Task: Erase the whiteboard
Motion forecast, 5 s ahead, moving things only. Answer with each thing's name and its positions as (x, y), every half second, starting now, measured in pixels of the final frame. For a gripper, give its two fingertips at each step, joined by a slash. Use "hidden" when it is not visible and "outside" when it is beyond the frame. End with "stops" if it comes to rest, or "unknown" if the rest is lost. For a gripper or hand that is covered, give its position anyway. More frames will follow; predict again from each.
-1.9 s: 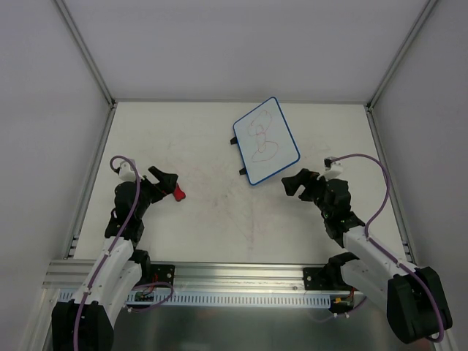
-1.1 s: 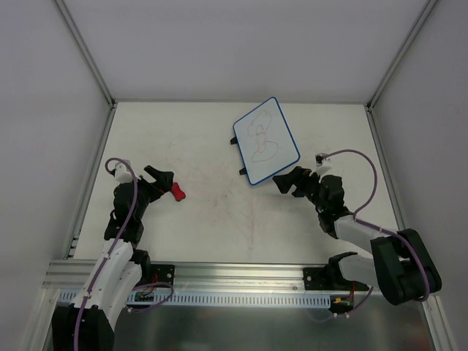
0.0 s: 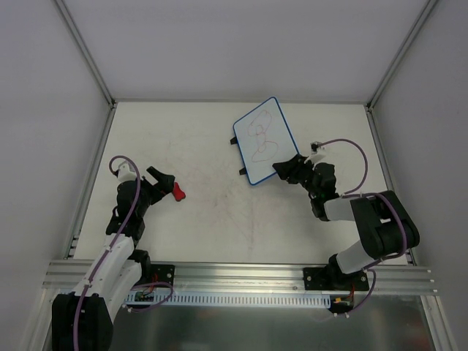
blue-framed whiteboard: (265, 141) (265, 141) (265, 140) (264, 140) (261, 141) (258, 142) (256, 142) (255, 143) stops
red eraser: (178, 192) (178, 192) (178, 192) (178, 192) (178, 192) (178, 192) (178, 192) (178, 192) (179, 191) (182, 180) (203, 149)
robot's left gripper: (155, 186)/(172, 176) (153, 188)/(170, 176) (160, 187)/(179, 175) (162, 187)/(182, 174) (165, 193)/(185, 181) (169, 193)/(189, 182) (173, 199)/(189, 187) (172, 197)/(184, 186) (177, 191)/(181, 188) (178, 187)/(182, 184) (200, 150)/(203, 149)
robot's right gripper: (274, 164)/(280, 165) (283, 158)/(286, 159) (286, 156)/(286, 156) (286, 155)/(286, 155) (283, 153)/(283, 153) (281, 154)/(281, 154) stops

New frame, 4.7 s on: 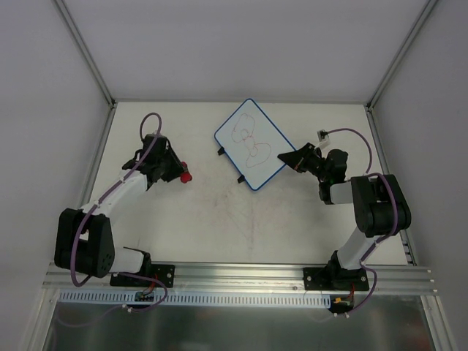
red eraser: (184, 173) (215, 134) (226, 109) (238, 109) (239, 117) (228, 116) (237, 118) (244, 117) (238, 117) (240, 122) (251, 129)
robot's left gripper: (182, 174)/(186, 172) (214, 135)/(217, 133) (229, 95)/(232, 94) (243, 109)/(247, 110) (244, 115)/(248, 115) (222, 113)/(226, 113) (239, 115)/(242, 115) (248, 116)/(252, 117) (228, 115)/(231, 115) (242, 120)/(245, 120) (255, 127)/(258, 129)

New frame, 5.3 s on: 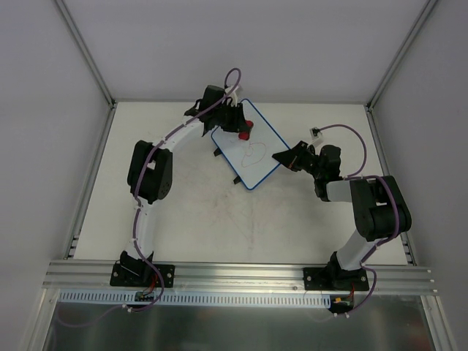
red eraser: (246, 130) (227, 132) (236, 133) (249, 135) (235, 138) (225, 139) (229, 138) (247, 145) (264, 152) (267, 154) (257, 151)
robot's left gripper: (246, 128)/(250, 129) (227, 131)/(231, 130) (238, 131)/(242, 132) (251, 134)/(255, 135) (233, 136)/(236, 135) (225, 140)/(228, 138) (228, 139)/(232, 138) (243, 140)/(247, 140) (270, 154)/(273, 157) (268, 153)/(272, 155) (252, 149)/(255, 149)

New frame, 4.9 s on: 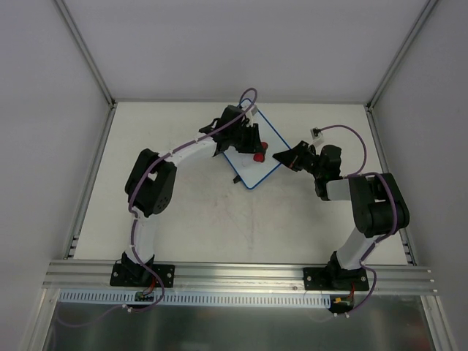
red eraser: (260, 152) (244, 149) (240, 149) (253, 156) (266, 165) (265, 166) (253, 164) (235, 161) (231, 162) (237, 164) (248, 167)
robot's left gripper: (260, 151)/(263, 151) (240, 150)/(243, 148) (241, 150)/(245, 149) (252, 154)/(256, 155) (268, 166)/(272, 168) (265, 165)/(269, 166) (243, 162)/(247, 161) (234, 162)/(238, 161) (232, 163)/(236, 162) (237, 163)/(241, 164) (248, 166)/(252, 167)

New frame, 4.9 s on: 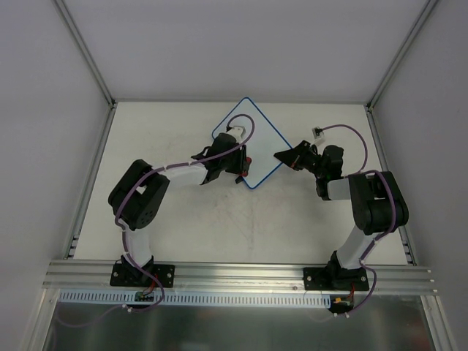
red eraser: (246, 167) (248, 163) (216, 160) (193, 187) stops
robot's left gripper: (245, 166)/(249, 166) (252, 161)/(255, 162) (213, 154)/(218, 153) (188, 190)/(193, 189) (185, 191)/(194, 187) (175, 190)/(195, 182) (168, 191)/(189, 183) (167, 189)/(188, 181) (162, 188)/(184, 179) (159, 185)/(181, 178) (152, 190)/(175, 182)
robot's right gripper: (275, 154)/(275, 154) (274, 154)/(274, 154) (274, 154)/(274, 154) (274, 155)/(274, 155) (273, 156)/(274, 156) (273, 156)/(273, 157) (268, 160)/(271, 161) (265, 158)/(275, 161) (274, 156)/(287, 158) (297, 163)/(318, 167) (304, 189)/(326, 195)

